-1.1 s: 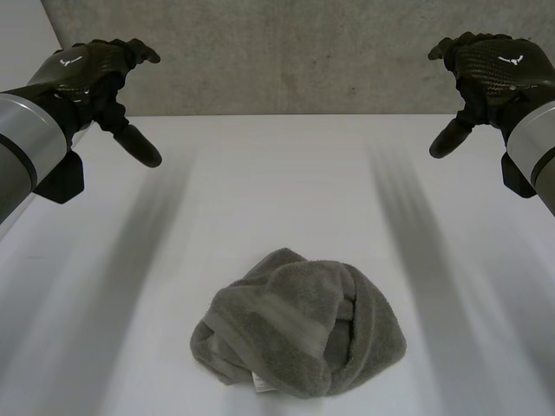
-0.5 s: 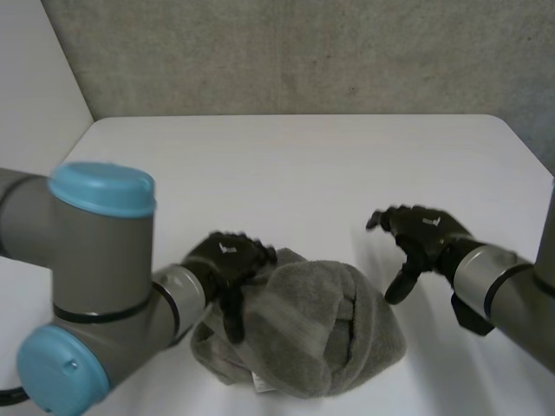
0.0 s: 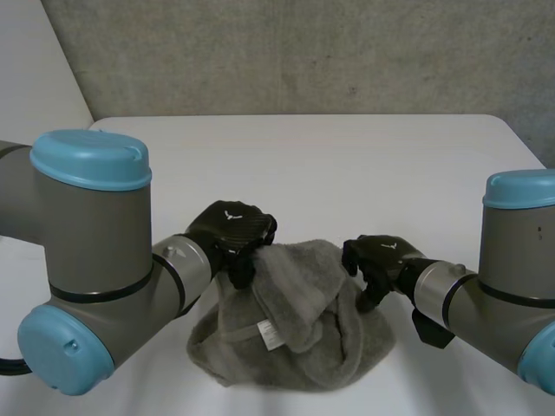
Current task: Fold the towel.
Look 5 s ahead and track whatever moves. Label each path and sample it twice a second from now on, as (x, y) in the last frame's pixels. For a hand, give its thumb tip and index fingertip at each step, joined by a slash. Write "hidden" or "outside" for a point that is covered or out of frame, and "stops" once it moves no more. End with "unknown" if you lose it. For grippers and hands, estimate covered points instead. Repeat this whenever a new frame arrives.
gray towel: (290, 319) (292, 237) (319, 143) (278, 260) (276, 277) (275, 278) (273, 279) (278, 279) (287, 279) (291, 251) (272, 113)
left robot hand: (242, 284)/(267, 245) (223, 183)/(239, 141) (191, 134)/(206, 95) (192, 230)/(217, 179) (196, 264)/(225, 203) (196, 289)/(223, 236) (187, 294)/(212, 253) (178, 294)/(202, 258) (169, 291)/(193, 254) (161, 289)/(186, 251) outside
right robot hand: (362, 308)/(351, 273) (365, 187)/(354, 146) (364, 113)/(343, 69) (375, 233)/(344, 173) (387, 226)/(352, 166) (379, 230)/(346, 181) (383, 233)/(356, 187) (395, 239)/(368, 195) (412, 246)/(382, 203) (425, 252)/(394, 209) outside

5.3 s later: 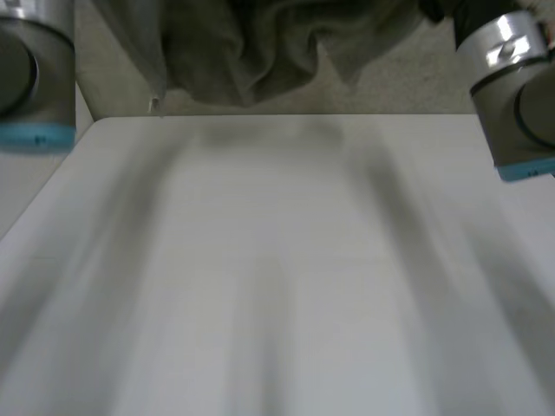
gray towel: (260, 30) (277, 107) (294, 184) (299, 234) (295, 228) (295, 228) (345, 235) (338, 240) (328, 244) (317, 246) (304, 247)
left robot hand: outside outside outside (136, 219)/(157, 192) (166, 221)/(188, 160) (140, 245)/(166, 172) (146, 256)/(171, 181) (152, 256)/(179, 180) (183, 248)/(213, 170) (198, 229)/(223, 147) (208, 207)/(225, 120)
right robot hand: outside outside outside (438, 204)/(414, 179) (413, 193)/(385, 140) (455, 254)/(423, 189) (530, 226)/(513, 187) (353, 226)/(330, 186) (381, 255)/(347, 200) (375, 255)/(338, 188) (343, 246)/(306, 169)

